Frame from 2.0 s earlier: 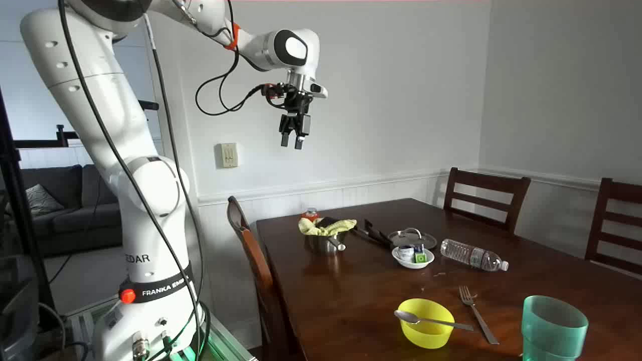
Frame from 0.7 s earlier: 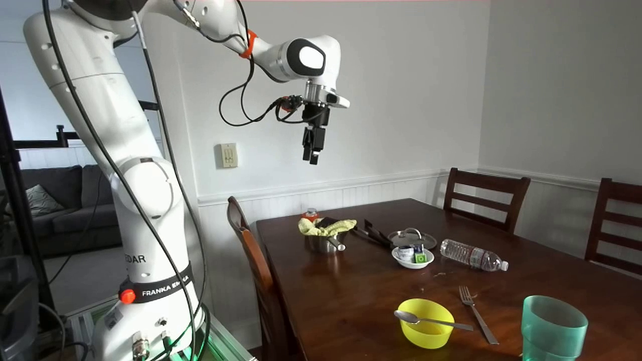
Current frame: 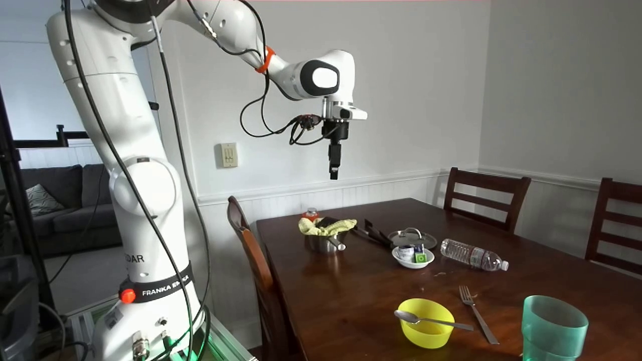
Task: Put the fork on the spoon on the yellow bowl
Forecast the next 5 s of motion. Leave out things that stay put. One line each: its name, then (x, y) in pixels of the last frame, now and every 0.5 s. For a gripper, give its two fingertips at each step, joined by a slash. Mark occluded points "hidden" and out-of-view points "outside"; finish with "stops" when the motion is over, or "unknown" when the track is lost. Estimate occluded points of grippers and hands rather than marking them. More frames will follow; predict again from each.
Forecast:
gripper: (335, 179)/(334, 173) (365, 197)/(370, 188) (392, 225)/(403, 214) (389, 230)/(403, 220) (408, 261)/(432, 253) (430, 280)/(456, 272) (438, 286)/(465, 279) (446, 296)/(477, 291) (451, 306)/(481, 301) (459, 309)/(476, 307) (462, 305)/(464, 305)

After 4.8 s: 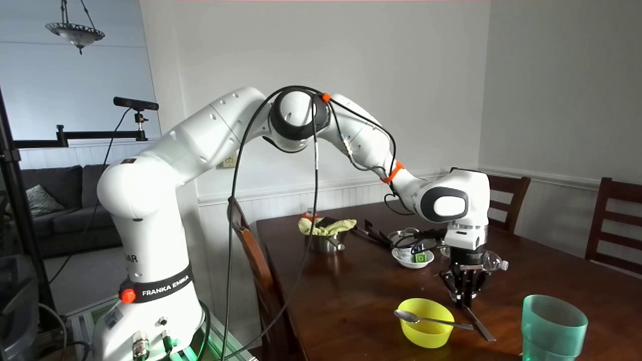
metal fork: (471, 312) (466, 302) (456, 298) (446, 295) (435, 291) (432, 296) (428, 301) (429, 305) (430, 308) stops
gripper: (461, 307)/(468, 306) (458, 299)/(461, 299) (445, 283)/(447, 282) (427, 288)/(428, 288) (424, 289)/(426, 288) (423, 295)/(423, 294) (420, 301)/(420, 300) (418, 306)/(418, 305) (422, 309)/(421, 308) stops

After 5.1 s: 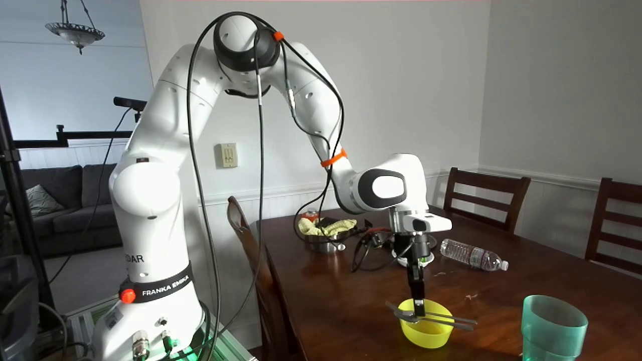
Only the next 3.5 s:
gripper: (421, 314)/(421, 313) (420, 315)/(420, 314) (423, 318)/(422, 316) (423, 318)/(423, 317) (423, 321)/(422, 312) (425, 317)/(423, 302) (430, 297)/(427, 284) (427, 265)/(424, 258)

